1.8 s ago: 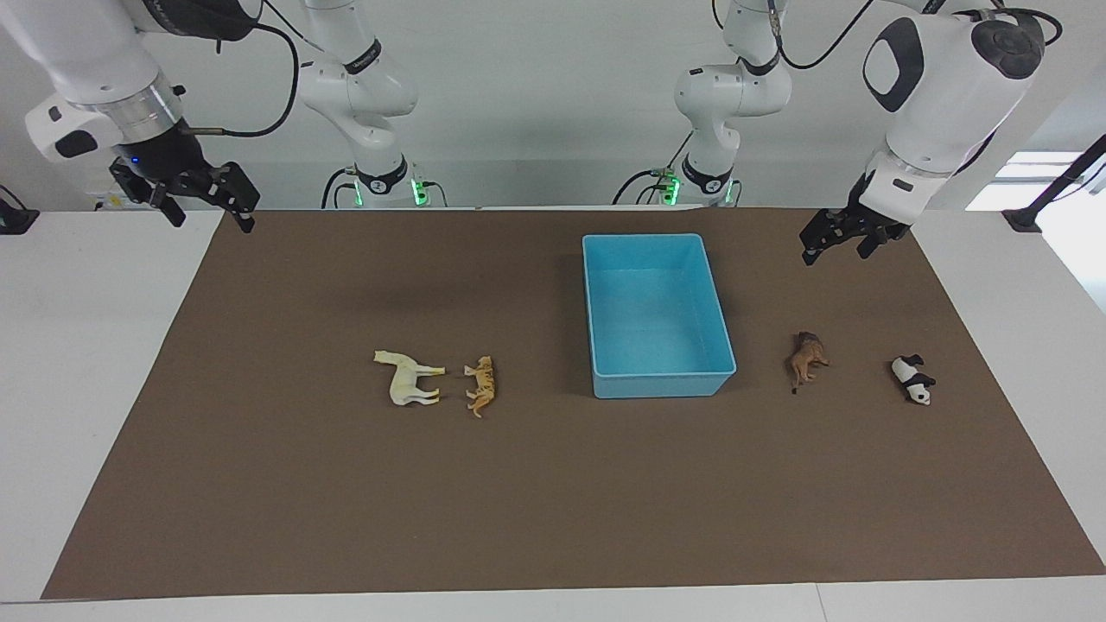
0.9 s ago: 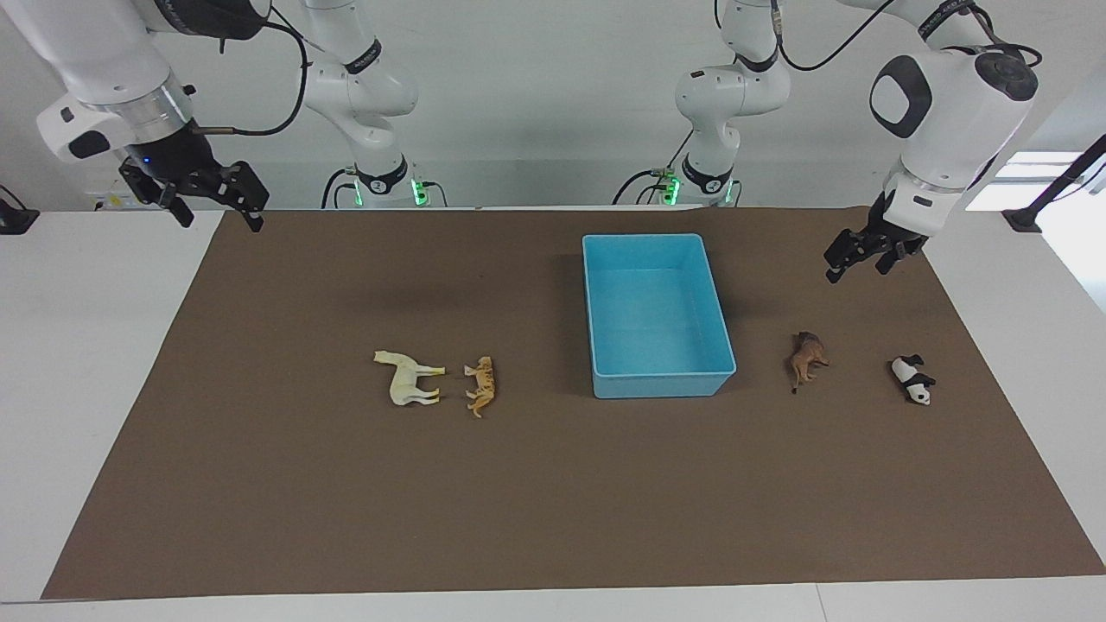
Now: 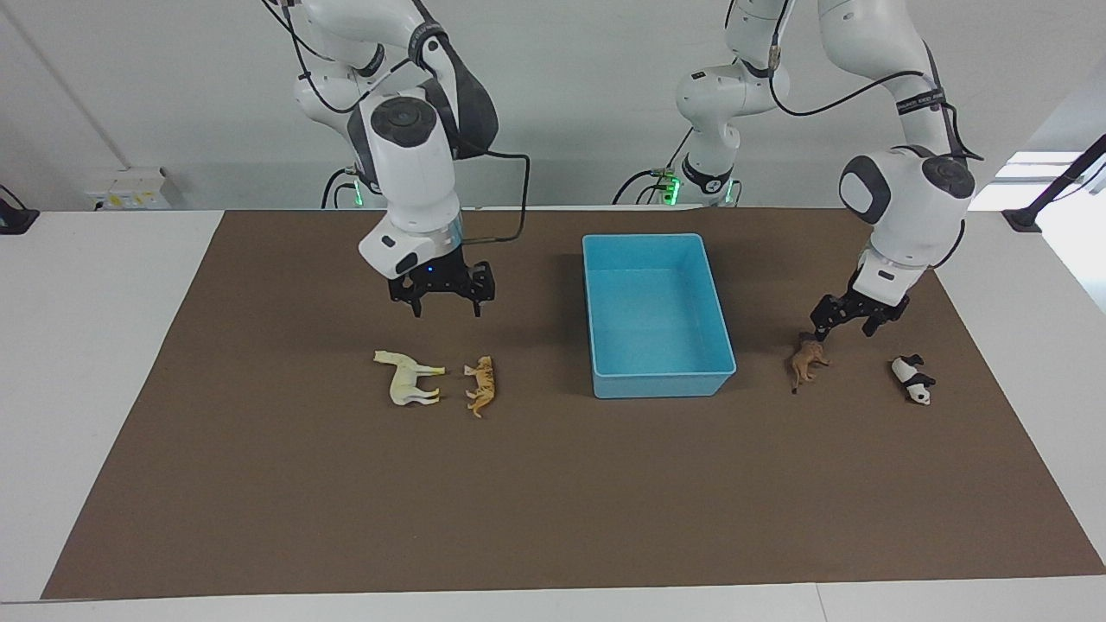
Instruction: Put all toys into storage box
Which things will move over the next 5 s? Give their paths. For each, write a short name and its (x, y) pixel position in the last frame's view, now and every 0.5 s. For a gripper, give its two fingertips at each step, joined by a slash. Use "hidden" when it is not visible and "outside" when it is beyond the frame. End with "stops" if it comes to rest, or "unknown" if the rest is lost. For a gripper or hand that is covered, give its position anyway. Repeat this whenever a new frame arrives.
orange toy tiger: (482, 385) (482, 385) (482, 385) (482, 385) (481, 385) (477, 372) (472, 351) (516, 322) (597, 303) (645, 316) (638, 308)
brown toy lion: (807, 358) (807, 358) (807, 358) (807, 358) (816, 345) (768, 327) (683, 329) (651, 335) stops
robot's left gripper: (823, 338)/(867, 333) (807, 341)/(851, 340) (794, 341)/(837, 341) (798, 349)/(824, 350) (804, 347)/(824, 348) (781, 312)/(802, 309) (667, 308)/(690, 300) (710, 305)/(751, 289) (860, 317)/(902, 305) (911, 357)/(956, 346) (907, 375)/(950, 364)
robot's right gripper: (420, 314)/(474, 314) (443, 365)/(494, 364) (459, 382)/(506, 380) (465, 387)/(496, 387) (475, 391)/(492, 391) (476, 378)/(494, 379) (463, 343)/(482, 344) (480, 335)/(500, 336) (607, 303)/(626, 304) (642, 318)/(663, 319) (599, 309)/(650, 317)

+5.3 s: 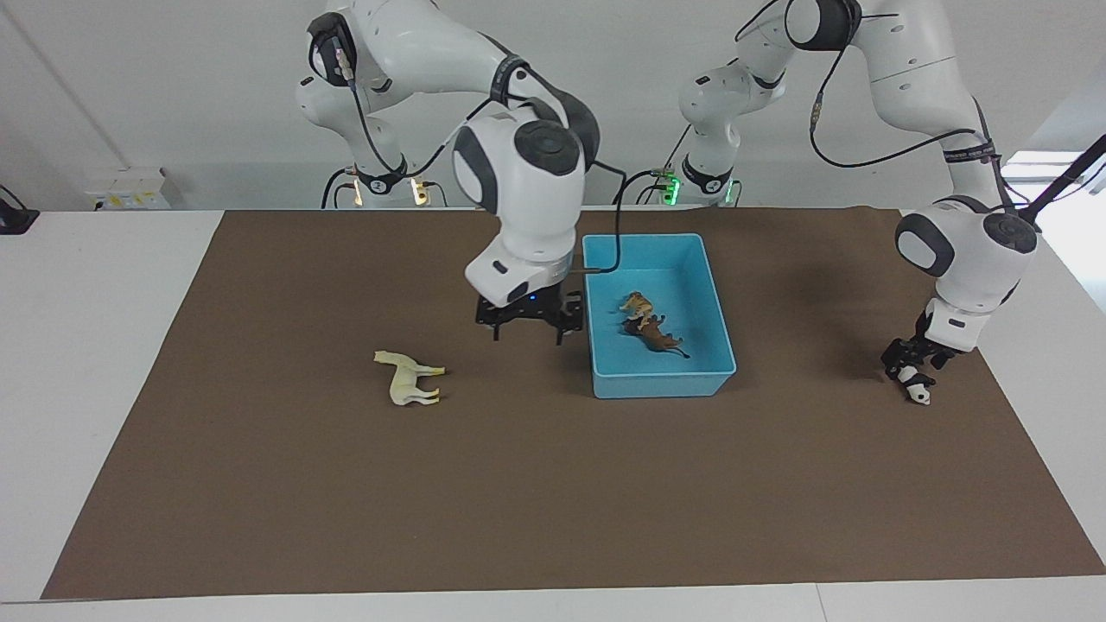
cream toy horse: (408, 378) (408, 378) (408, 378) (408, 379) (413, 378) (450, 364) (564, 325) (654, 306) (669, 329) stops
brown toy lion: (653, 335) (653, 335) (653, 335) (653, 335) (649, 331) (639, 321) stops
black and white toy panda: (912, 378) (912, 378) (919, 377) (883, 364) (768, 343) (663, 363) stops
robot's left gripper: (895, 375)/(937, 364) (892, 374)/(923, 366) (901, 376)/(919, 371) (876, 368)/(894, 363) (732, 326)/(750, 314) (688, 317)/(723, 293) (797, 281)/(840, 263) (812, 261)/(862, 251) (815, 255)/(864, 245) (806, 263)/(856, 255) (815, 264)/(866, 257)
robot's right gripper: (499, 336)/(555, 341) (388, 389)/(443, 394) (384, 382)/(433, 383) (384, 388)/(432, 387) (401, 391)/(423, 390) (416, 374)/(439, 373) (560, 321)/(583, 321) (646, 313)/(668, 312) (620, 320)/(671, 323) (433, 361)/(500, 361) (263, 339)/(334, 337)

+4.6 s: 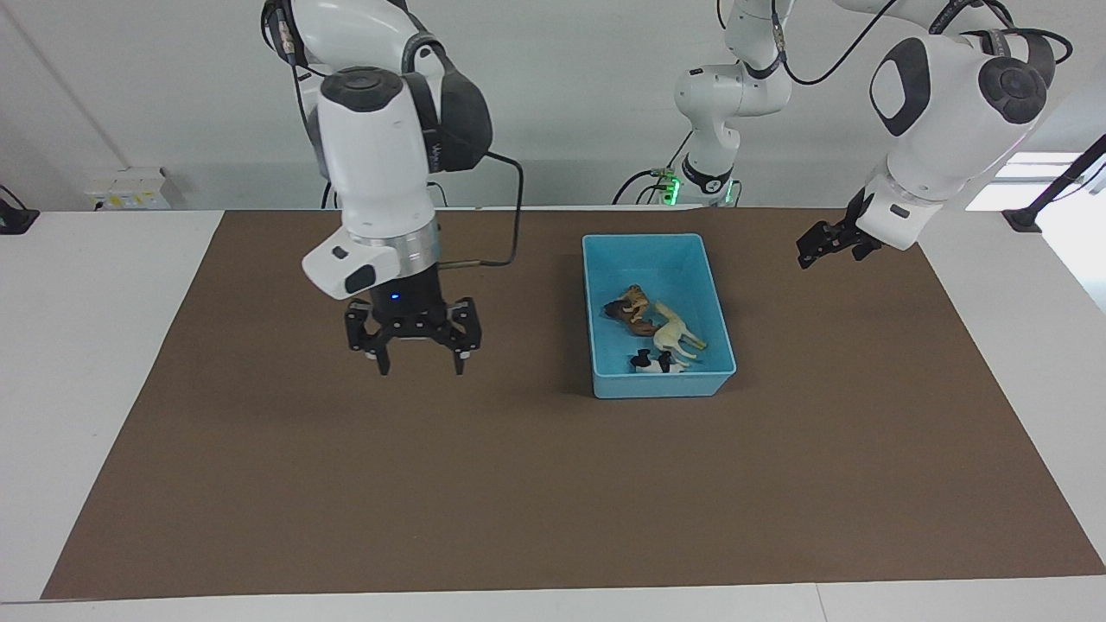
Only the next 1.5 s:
robot's right gripper: (387, 370)/(455, 370) (243, 313)/(313, 312) (208, 259)/(275, 260) (195, 254)/(260, 253)

